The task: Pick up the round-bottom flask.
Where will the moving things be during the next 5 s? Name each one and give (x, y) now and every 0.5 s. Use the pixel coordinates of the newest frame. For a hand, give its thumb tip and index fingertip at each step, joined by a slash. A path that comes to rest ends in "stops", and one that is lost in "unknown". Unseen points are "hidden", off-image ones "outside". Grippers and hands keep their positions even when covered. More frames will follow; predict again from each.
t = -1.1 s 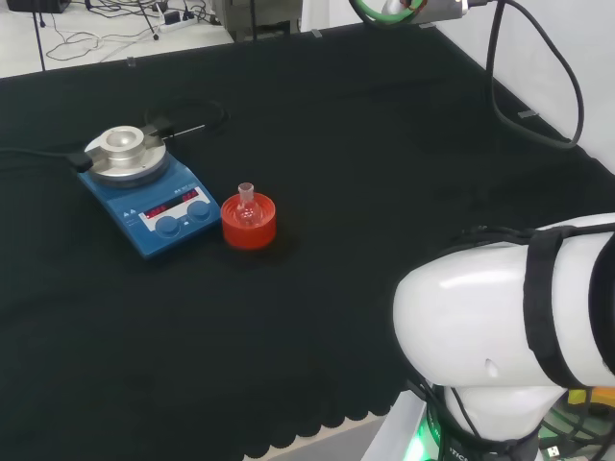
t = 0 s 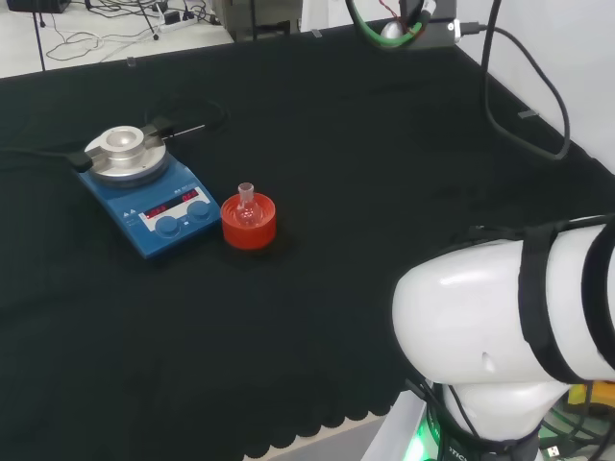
five-fingered robot hand: outside (315, 25)/(332, 11) (310, 90)/(326, 67) (299, 139)/(314, 115) (283, 158)/(295, 133) (267, 178)/(276, 151) (258, 189)/(265, 162) (250, 196)/(257, 170) (245, 197)/(253, 173) (239, 198)/(250, 175) (237, 198)/(248, 175)

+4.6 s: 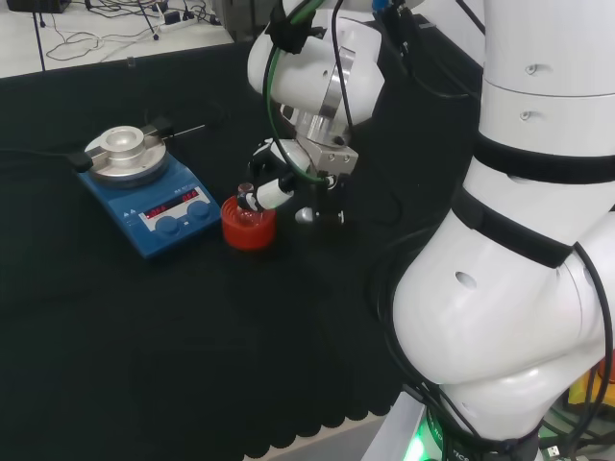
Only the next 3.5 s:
small glass round-bottom flask: (248, 207) (248, 207) (248, 207) (248, 207) (248, 207) (247, 205) (247, 192) (245, 174)
five-fingered robot hand: (238, 198)/(249, 176) (237, 198)/(247, 175) (236, 198)/(247, 175) (239, 198)/(249, 178) (235, 197)/(246, 179) (236, 197)/(245, 182) (236, 186)/(244, 174) (234, 168)/(242, 156)

